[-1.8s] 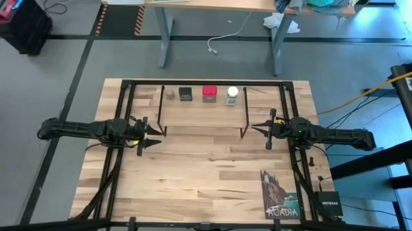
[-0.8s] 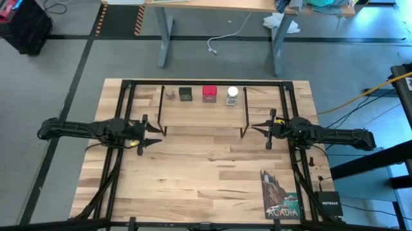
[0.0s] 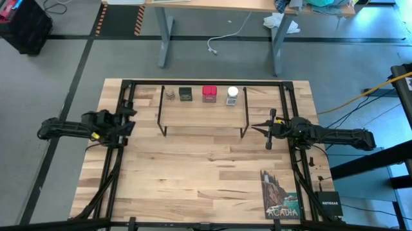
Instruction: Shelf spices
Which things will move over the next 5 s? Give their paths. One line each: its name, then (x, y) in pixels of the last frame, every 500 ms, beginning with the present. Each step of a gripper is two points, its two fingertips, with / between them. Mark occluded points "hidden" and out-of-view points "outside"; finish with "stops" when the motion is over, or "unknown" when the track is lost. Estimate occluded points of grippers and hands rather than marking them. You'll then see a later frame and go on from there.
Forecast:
robot's left gripper: (138, 115)/(136, 124) (166, 116)/(164, 126) (183, 118)/(180, 128) (177, 95)/(179, 106) (175, 89)/(179, 103) (171, 85)/(177, 99) (167, 83)/(174, 96) (171, 84)/(176, 97) (171, 85)/(176, 98) (167, 87)/(171, 100) (168, 83)/(173, 96)

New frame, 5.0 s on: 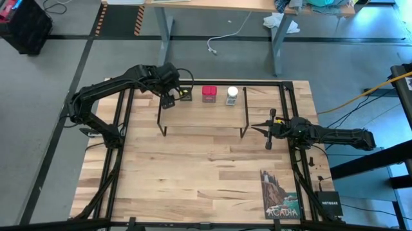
robot's left gripper: (168, 83)/(173, 96) (168, 84)/(173, 97) (168, 85)/(173, 98) (169, 86)/(174, 99) (169, 88)/(174, 101) (171, 91)/(174, 102) (172, 93)/(174, 100) (173, 93)/(175, 100) (183, 117)/(183, 125) (191, 148)/(190, 157) (197, 163)/(196, 171)
robot's right gripper: (251, 128)/(251, 126) (251, 128)/(251, 126) (254, 123)/(254, 121) (267, 105)/(267, 104) (261, 96)/(261, 94) (246, 103)/(246, 101) (245, 104)/(245, 102) (245, 106)/(245, 104) stops

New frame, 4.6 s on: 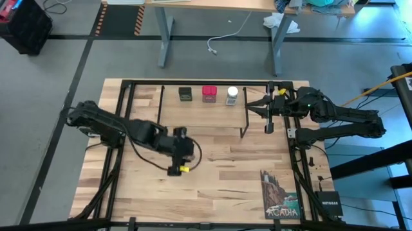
robot's left gripper: (192, 152)/(191, 161) (198, 164)/(197, 173) (200, 168)/(200, 176) (198, 169)/(198, 176) (196, 169)/(196, 177) (193, 162)/(194, 175) (203, 164)/(205, 178) (217, 165)/(219, 182) (213, 164)/(218, 181) (201, 163)/(208, 181) (198, 160)/(206, 177)
robot's right gripper: (244, 108)/(244, 106) (244, 108)/(245, 106) (244, 108)/(245, 106) (244, 108)/(245, 106) (244, 108)/(245, 106) (246, 104)/(246, 102) (242, 106)/(243, 101) (239, 102)/(246, 86) (226, 104)/(234, 89) (229, 96)/(238, 83) (227, 99)/(235, 85)

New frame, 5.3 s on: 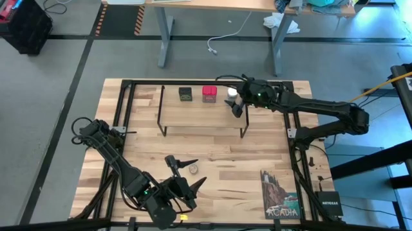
white-capped spice bottle: (232, 96) (231, 97) (233, 100) (239, 106) (245, 112) (246, 116) (241, 120) (236, 125) (231, 133) (226, 142) (220, 151)
robot's left gripper: (198, 159)/(206, 176) (198, 159)/(206, 176) (198, 159)/(206, 176) (200, 155)/(208, 171) (207, 152)/(211, 168) (203, 130)/(211, 145) (200, 117)/(210, 135) (196, 114)/(206, 132) (207, 128)/(215, 144) (195, 128)/(206, 143) (184, 129)/(198, 145)
robot's right gripper: (225, 101)/(233, 88) (226, 99)/(230, 92) (226, 99)/(230, 92) (242, 100)/(243, 92) (261, 131)/(253, 122) (244, 118)/(242, 109) (236, 130)/(236, 121) (232, 131)/(233, 122) (234, 125)/(236, 115) (223, 145)/(223, 135) (217, 156)/(215, 146)

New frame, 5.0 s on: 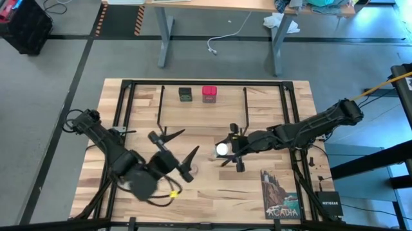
white-capped spice bottle: (220, 151) (220, 147) (222, 141) (226, 148) (228, 157) (223, 167) (220, 172) (217, 171) (214, 167) (209, 167) (208, 167)
robot's left gripper: (184, 129)/(198, 145) (185, 128)/(198, 144) (189, 133)/(200, 150) (194, 130)/(201, 148) (198, 134)/(202, 152) (200, 138)/(204, 156) (202, 145)/(205, 163) (200, 144)/(205, 162) (200, 144)/(205, 162) (200, 145)/(205, 163) (200, 140)/(205, 155)
robot's right gripper: (217, 156)/(215, 146) (214, 154)/(213, 143) (217, 144)/(217, 132) (223, 155)/(225, 143) (224, 164)/(226, 153) (218, 175)/(220, 165) (215, 179)/(216, 169) (212, 174)/(212, 165) (209, 172)/(210, 162) (206, 173)/(206, 160) (202, 164)/(202, 151)

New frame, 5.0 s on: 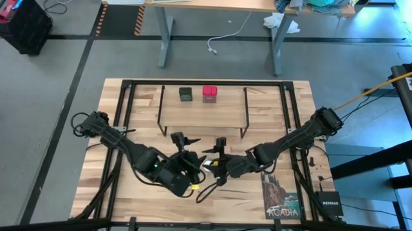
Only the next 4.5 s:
dark green spice tin: (185, 94) (185, 94) (185, 94) (185, 94) (185, 94) (185, 94) (185, 94) (186, 96) (187, 100) (186, 111)
robot's left gripper: (200, 140)/(205, 155) (181, 121)/(191, 134) (178, 103)/(187, 114) (181, 85)/(187, 99) (180, 77)/(183, 91) (179, 77)/(180, 91) (184, 83)/(185, 96) (188, 90)/(188, 98) (189, 94)/(189, 99) (190, 108)/(190, 113)
robot's right gripper: (202, 164)/(202, 151) (206, 154)/(206, 141) (214, 150)/(217, 136) (221, 152)/(225, 138) (229, 159)/(234, 145) (234, 165)/(241, 150) (235, 163)/(241, 149) (236, 162)/(242, 148) (237, 159)/(244, 146) (232, 150)/(238, 137)

